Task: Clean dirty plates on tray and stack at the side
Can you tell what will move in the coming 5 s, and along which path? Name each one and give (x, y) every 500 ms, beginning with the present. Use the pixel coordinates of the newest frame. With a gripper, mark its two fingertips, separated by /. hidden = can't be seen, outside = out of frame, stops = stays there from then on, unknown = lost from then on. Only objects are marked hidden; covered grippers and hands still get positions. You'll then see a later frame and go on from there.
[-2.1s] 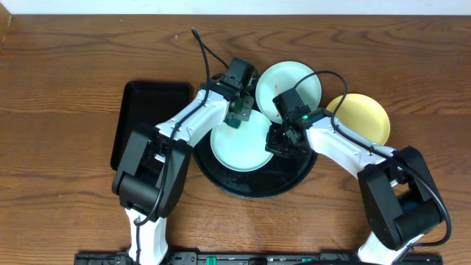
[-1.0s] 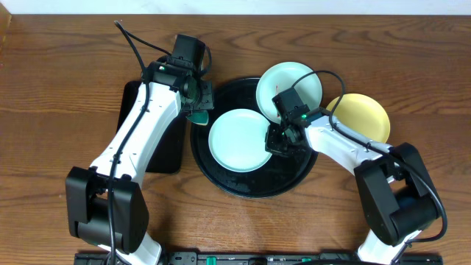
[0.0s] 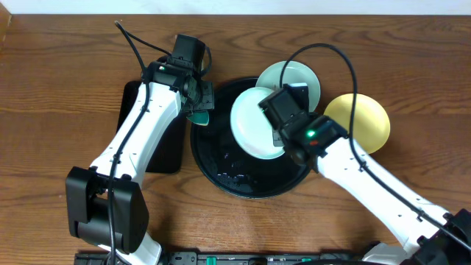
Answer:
mint green plate: (263, 123) (272, 110) (280, 100) (298, 101) (323, 106) (365, 116) (365, 127) (353, 117) stops
robot's right gripper: (295, 121)/(295, 121) (299, 112)/(299, 112) (307, 105)/(307, 105) (301, 111)/(301, 111) (344, 113)/(344, 113) (401, 137)/(401, 137) (390, 144)/(393, 146) (374, 121)/(383, 128) (356, 90)/(367, 96) (317, 79)/(329, 80) (318, 89)/(318, 89)

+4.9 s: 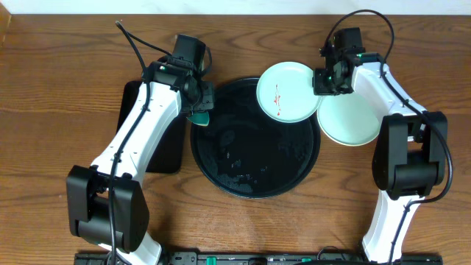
mint green plate: (289, 92) (263, 114) (249, 126) (250, 128) (250, 128) (250, 129) (249, 130) stops
green and yellow sponge: (199, 109) (199, 109) (199, 109) (201, 112) (215, 120) (233, 126) (235, 123) (238, 120) (241, 120) (243, 125) (239, 127)
robot's left gripper: (197, 104)/(199, 103) (197, 104)/(199, 103) (197, 104)/(199, 103) (197, 104)/(199, 104) (212, 117)/(214, 117) (236, 132)/(238, 132) (252, 128)/(254, 128) (239, 101)/(241, 101) (247, 131)/(248, 131) (237, 120)/(239, 119) (235, 135)/(237, 135)
robot's right gripper: (319, 87)/(320, 87) (293, 107)/(293, 107) (282, 129)/(283, 129) (280, 134)/(280, 134) (280, 134)/(280, 134) (280, 138)/(280, 138) stops

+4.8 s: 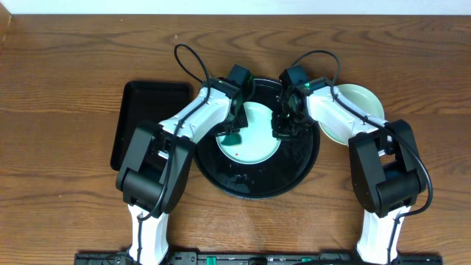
mint green plate: (248, 133) (248, 133) (247, 133) (247, 134) (247, 135) (245, 138) (244, 139) (244, 136) (245, 137) (266, 124) (281, 111)
green and yellow sponge: (233, 130) (249, 124) (242, 114) (242, 113) (239, 116) (228, 134) (249, 125) (231, 108) (212, 99) stops
robot's left gripper: (226, 131)/(228, 130) (252, 120)/(254, 120) (231, 110)/(233, 110) (249, 137)/(251, 137) (228, 111)/(230, 111) (218, 136)/(220, 136) (261, 131)/(263, 132) (222, 98)/(224, 99) (201, 89)/(204, 89) (209, 93)/(211, 93) (210, 93)/(212, 93)
robot's right gripper: (280, 139)/(280, 139) (280, 139)/(280, 139) (279, 139)/(279, 139) (279, 139)/(279, 139) (279, 139)/(279, 139) (276, 141)/(276, 141) (276, 141)/(276, 141) (276, 141)/(276, 141) (276, 141)/(276, 141) (296, 121)/(296, 121) (322, 104)/(322, 104)

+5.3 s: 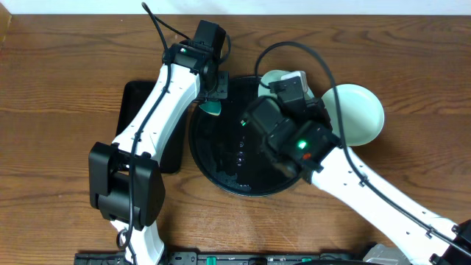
mint green plate: (288, 105) (293, 94) (278, 113) (256, 144) (255, 146) (251, 139) (259, 136) stops
green and yellow sponge: (212, 99) (212, 99) (212, 99) (212, 99) (212, 99) (212, 99) (214, 108) (233, 127) (242, 131) (243, 121) (241, 117)
robot's left gripper: (210, 93)/(212, 93) (210, 93)/(212, 93) (210, 93)/(212, 93) (210, 93)/(212, 93) (210, 93)/(212, 93) (210, 93)/(212, 93) (210, 104)/(212, 103) (233, 122)/(235, 122) (242, 127)/(244, 127) (239, 105)/(241, 105) (237, 113)/(239, 113)
robot's right gripper: (316, 100)/(316, 100) (322, 94)/(322, 94) (317, 113)/(317, 113) (284, 149)/(290, 149) (275, 126)/(288, 121) (277, 125)/(277, 125) (292, 142)/(292, 142) stops

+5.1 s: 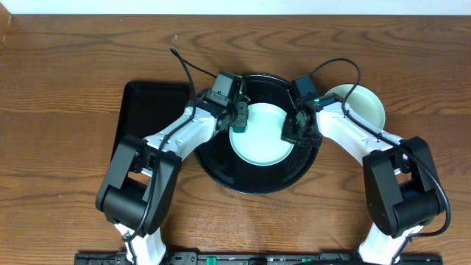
mint green plate: (261, 134) (262, 135) (281, 119) (297, 104) (306, 98) (318, 104) (347, 116) (356, 116) (352, 114) stops
green and yellow sponge: (240, 117) (222, 108) (209, 106) (208, 107) (208, 107) (208, 107) (208, 107) (191, 111) (166, 115) (146, 116) (151, 123)
robot's left gripper: (238, 114)/(240, 114) (218, 85)/(220, 85) (204, 103)/(206, 103) (204, 102)/(207, 102) (204, 102)/(207, 102) (204, 102)/(207, 102) (204, 102)/(207, 102) (189, 110)/(191, 110) (153, 115)/(155, 114) (142, 115)/(145, 114) (138, 120)/(162, 114)
robot's right gripper: (294, 139)/(294, 139) (294, 140)/(294, 140) (322, 113)/(322, 113) (319, 111)/(319, 111) (334, 101)/(334, 101) (343, 107)/(343, 107) (400, 125)/(400, 125) (385, 134)/(390, 137) (382, 107)/(403, 118) (334, 96)/(360, 101) (329, 98)/(357, 103)

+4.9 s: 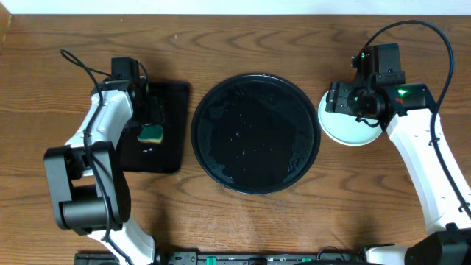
robot's left gripper: (137, 123)/(160, 117) (140, 91)/(163, 78) (142, 92)/(165, 78) (142, 92)/(165, 78) (142, 92)/(165, 78) (142, 92)/(165, 78) (142, 92)/(165, 78) (118, 95)/(144, 82) (109, 125)/(139, 116) (129, 159)/(156, 151) (125, 155)/(152, 148)
robot's right gripper: (329, 98)/(357, 103) (342, 79)/(384, 86) (368, 109)/(417, 115) (361, 108)/(410, 105) (345, 151)/(386, 147) stops

